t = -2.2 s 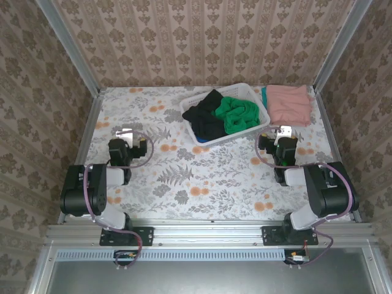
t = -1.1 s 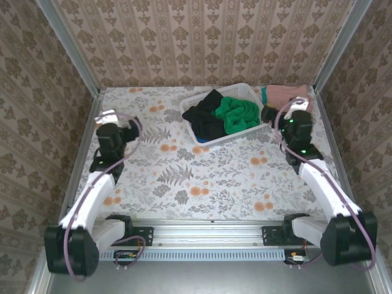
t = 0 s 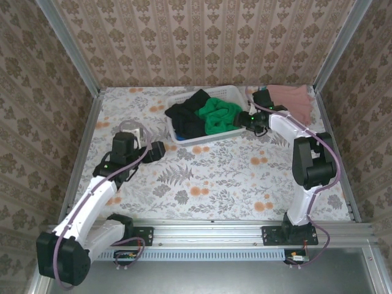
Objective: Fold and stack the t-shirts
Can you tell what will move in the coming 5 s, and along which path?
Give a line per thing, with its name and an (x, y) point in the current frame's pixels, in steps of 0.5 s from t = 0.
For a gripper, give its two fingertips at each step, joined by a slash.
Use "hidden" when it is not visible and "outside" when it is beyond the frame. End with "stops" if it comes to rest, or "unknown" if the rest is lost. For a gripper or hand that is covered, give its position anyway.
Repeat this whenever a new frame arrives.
white laundry basket: (207, 115) (197, 113) (179, 112) (145, 109) (113, 106) (106, 104) stops
black t-shirt: (187, 116) (177, 113) (160, 117) (132, 117) (105, 115) (100, 113) (102, 114) (104, 115) (108, 110) (139, 97) (207, 132)
green t-shirt: (219, 115) (211, 114) (190, 108) (154, 103) (120, 98) (112, 97) (114, 100) (114, 100) (114, 100) hidden (114, 100)
blue t-shirt: (185, 131) hidden hidden hidden hidden hidden hidden hidden hidden (108, 123) (108, 123)
robot's left gripper: (141, 150)/(161, 146) (183, 132)/(197, 144) (190, 135)/(191, 137) (150, 125)/(152, 127) (135, 115)/(137, 116) (128, 110)/(130, 110) (116, 93)/(138, 97) (87, 124)/(105, 115) (101, 110)/(102, 109) (127, 62)/(129, 62) (149, 102)/(166, 100)
robot's right gripper: (236, 124)/(247, 127) (238, 121)/(257, 126) (250, 138)/(268, 144) (250, 134)/(268, 141) (249, 136)/(267, 143) (249, 136)/(267, 143) (248, 137)/(266, 143) (240, 139)/(258, 144) (241, 140)/(259, 145) (243, 135)/(260, 139) (243, 138)/(259, 140)

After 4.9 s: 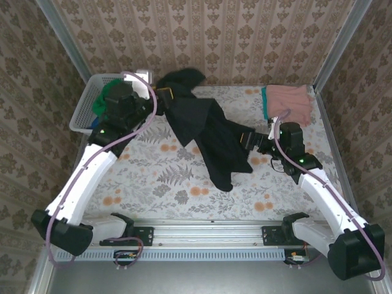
black t-shirt: (207, 129) (206, 143) (207, 152) (210, 153) (205, 146) (200, 139) (198, 147) (190, 149) (189, 149) (191, 146) (196, 136)
robot's left gripper: (159, 88)/(169, 89) (156, 145)/(176, 143) (160, 160)/(174, 159) (158, 135)/(159, 135) (130, 54)/(131, 54) (150, 171)/(151, 171) (137, 173)/(151, 168) (172, 152)/(186, 151) (177, 159)/(196, 160) (198, 154)/(202, 154) (201, 125)/(204, 126)
robot's right gripper: (243, 136)/(260, 139) (244, 157)/(262, 160) (238, 169)/(256, 171) (253, 152)/(253, 152) (271, 74)/(272, 74) (262, 160)/(267, 161) (255, 157)/(271, 161) (228, 162)/(232, 162) (246, 139)/(259, 143) (246, 143)/(251, 145) (210, 178)/(212, 178)

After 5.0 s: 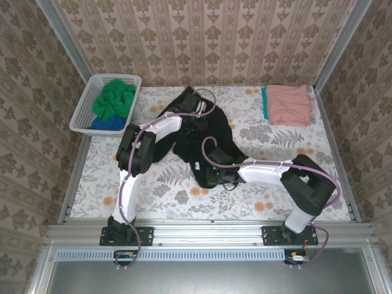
black t-shirt: (196, 136) (195, 137) (196, 138) (223, 141) (218, 152) (219, 151) (221, 148) (223, 145) (223, 145) (216, 144) (205, 143)
robot's left gripper: (201, 126)/(204, 126) (164, 134)/(182, 137) (181, 174)/(189, 175) (184, 132)/(185, 132) (147, 140)/(158, 139) (180, 165)/(197, 170) (198, 168)/(200, 169) (159, 141)/(164, 141) (164, 168)/(178, 168) (180, 165)/(181, 165) (146, 130)/(146, 130)
robot's right gripper: (211, 177)/(213, 177) (227, 145)/(237, 148) (221, 135)/(224, 136) (259, 131)/(259, 131) (225, 148)/(233, 148) (269, 164)/(283, 170) (266, 168)/(277, 174) (263, 162)/(272, 167) (279, 160)/(291, 168) (281, 164)/(283, 165) (273, 138)/(273, 138)

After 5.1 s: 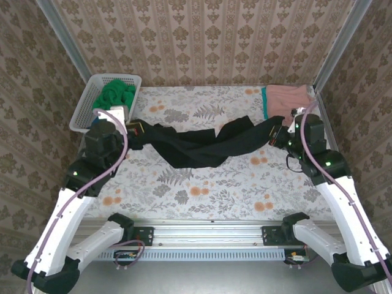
black t-shirt: (203, 143) (201, 107) (195, 91) (201, 123) (208, 150) (208, 156) (208, 156) (208, 156) (208, 157) stops
folded pink t-shirt: (288, 105) (288, 105) (288, 105) (288, 105) (288, 105) (288, 105) (288, 105) (296, 107) (300, 108) stops
folded teal t-shirt: (283, 104) (283, 104) (283, 104) (283, 104) (283, 104) (283, 104) (283, 104) (290, 105) (294, 107) stops
robot's left gripper: (139, 124)/(139, 124) (129, 51)/(129, 51) (111, 26)/(111, 26) (147, 151)/(148, 151) (142, 178)/(152, 176) (145, 153)/(160, 148) (152, 149)/(167, 145) (154, 147)/(168, 144) (169, 153)/(177, 151) (150, 161)/(160, 157) (154, 128)/(167, 125)
robot's right gripper: (275, 130)/(275, 130) (268, 68)/(268, 68) (289, 27)/(289, 27) (265, 147)/(266, 147) (272, 153)/(280, 156) (241, 138)/(250, 140) (255, 92)/(261, 94) (266, 105)/(271, 108) (262, 108)/(270, 111) (244, 113)/(250, 115) (258, 111)/(264, 114)

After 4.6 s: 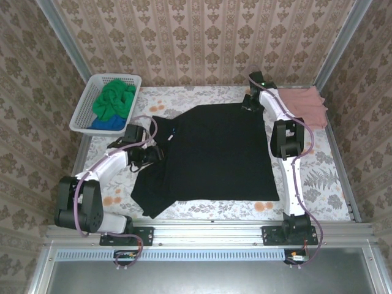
robot's left gripper: (149, 160)/(160, 156) (156, 126)/(168, 123) (174, 116)/(174, 116) (165, 119)/(175, 118) (162, 113)/(162, 113) (132, 146)/(139, 144) (154, 111)/(169, 110) (170, 123)/(170, 123) (165, 120)/(174, 121) (166, 127)/(171, 128) (169, 128)/(169, 128)
robot's right gripper: (246, 110)/(253, 112) (258, 113)/(264, 115) (231, 130)/(239, 131) (232, 141)/(240, 142) (241, 145)/(249, 147) (245, 147)/(253, 149) (242, 147)/(251, 149) stops

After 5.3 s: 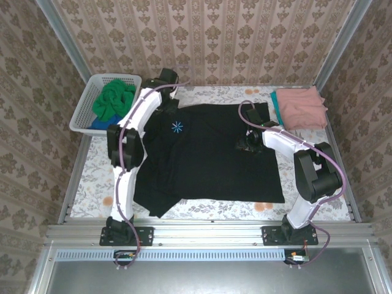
black t-shirt: (209, 156) (212, 165) stops
robot's left gripper: (168, 111)/(168, 111) (168, 171)/(176, 173) (177, 135)/(194, 138) (200, 141)/(211, 147) (208, 133)/(214, 137) (209, 138)/(212, 140) (203, 127)/(205, 129) (201, 126)/(208, 130) (207, 130)/(216, 135) (209, 131)/(212, 133) (204, 128)/(205, 128)
robot's right gripper: (240, 146)/(249, 149) (241, 148)/(250, 150) (245, 141)/(255, 144) (250, 143)/(259, 146) (249, 145)/(258, 148) stops

